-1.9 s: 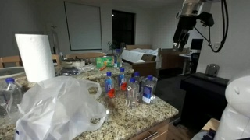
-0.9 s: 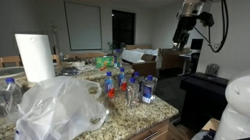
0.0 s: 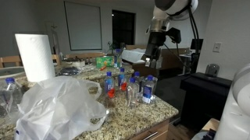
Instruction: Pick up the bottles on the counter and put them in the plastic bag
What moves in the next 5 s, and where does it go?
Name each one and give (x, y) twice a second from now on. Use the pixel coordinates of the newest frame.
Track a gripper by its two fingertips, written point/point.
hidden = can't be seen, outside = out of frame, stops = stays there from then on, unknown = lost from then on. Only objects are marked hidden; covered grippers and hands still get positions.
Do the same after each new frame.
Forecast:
clear water bottle with blue cap: (132, 93) (132, 93) (132, 93) (132, 93) (132, 94) (128, 93) (117, 90) (106, 91) (99, 95) (95, 89) (86, 88)
translucent white plastic bag: (60, 109) (60, 109) (60, 109) (60, 109) (60, 109) (60, 109) (60, 109) (59, 109) (57, 110) (53, 110) (51, 109)
gripper: (153, 68)/(148, 67) (140, 76)/(135, 79) (136, 74)/(131, 79) (137, 80)/(132, 85) (133, 80)/(130, 83) (131, 81)/(129, 82) (125, 75)/(122, 75) (114, 77)/(110, 76) (107, 85)/(103, 83) (105, 76)/(101, 74) (98, 83)/(94, 81)

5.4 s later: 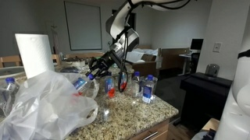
clear water bottle with blue cap: (79, 88) (69, 98) (60, 106) (56, 112) (59, 118) (62, 121) stops
gripper: (91, 80)/(86, 76) (82, 86)/(77, 82) (72, 92)/(64, 87) (79, 90)/(64, 82) (90, 80)/(77, 75) (103, 67)/(93, 66) (109, 63)/(100, 66) (115, 76)/(108, 81) (114, 75)/(107, 81) (110, 74)/(104, 78) (108, 74)/(106, 75)

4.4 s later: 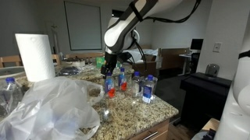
water bottle with red flower label: (110, 86) (110, 86) (110, 86) (110, 86) (109, 85) (109, 83) (110, 78) (112, 72) (108, 76) (100, 86) (89, 89)
gripper: (111, 74)/(105, 79) (108, 73)/(105, 75) (110, 73)/(106, 76) (112, 72)/(105, 76) (112, 76)/(106, 80) (109, 75)/(106, 77) (109, 75)/(106, 76) (118, 60)/(115, 59) (111, 62)/(108, 60) (108, 78)/(104, 77) (99, 79)/(95, 77)

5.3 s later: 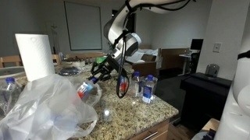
water bottle with red flower label: (84, 91) (68, 102) (61, 103) (63, 104) stops
gripper: (94, 83)/(89, 80) (83, 93)/(78, 89) (80, 99)/(72, 93) (85, 100)/(72, 91) (91, 92)/(78, 85) (109, 76)/(98, 73) (118, 60)/(111, 60) (136, 57)/(130, 59) (145, 60)/(139, 61) (144, 69)/(138, 71) (140, 72)/(134, 74)

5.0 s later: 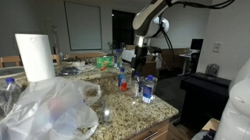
clear water bottle with blue cap: (61, 122) (61, 122) (61, 122) (61, 122) (61, 122) (61, 122) (52, 126) (49, 125) (47, 123) (48, 124) (50, 124)
water bottle with red flower label: (64, 104) (64, 104) (64, 104) (64, 104) (64, 104) (64, 105) (62, 109) (58, 108) stops
clear water bottle with dark blue label: (136, 85) (136, 85) (133, 84) (126, 77) (114, 77) (98, 93) (86, 108) (79, 99) (67, 95) (62, 101) (58, 108)
translucent white plastic bag: (50, 111) (50, 111) (50, 111) (50, 111) (50, 111) (50, 111) (45, 111) (46, 109) (46, 107) (45, 108) (44, 109)
gripper: (140, 72)/(134, 74) (137, 75)/(134, 76) (136, 75)/(134, 76) (131, 66)/(128, 65) (121, 64)/(118, 62) (107, 78)/(104, 75) (99, 93)/(95, 90) (92, 86)/(88, 82) (83, 85)/(79, 81) (75, 99)/(70, 95) (73, 104)/(67, 100)

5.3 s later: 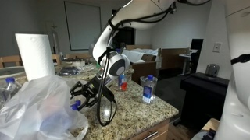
clear water bottle with dark blue label: (55, 113) (56, 117) stops
water bottle with red flower label: (123, 80) (123, 80) (123, 80) (123, 80) (123, 80) (123, 80) (123, 80) (123, 80) (120, 71) (117, 70) (112, 83)
gripper: (77, 110)/(67, 102) (90, 102)/(76, 94) (110, 82)/(98, 77) (123, 66)/(115, 66) (124, 64)/(118, 67) (126, 67)/(120, 70) (125, 70)/(121, 72) (123, 70)/(121, 71) (121, 64)/(119, 64) (124, 54)/(122, 52) (118, 74)/(116, 71)

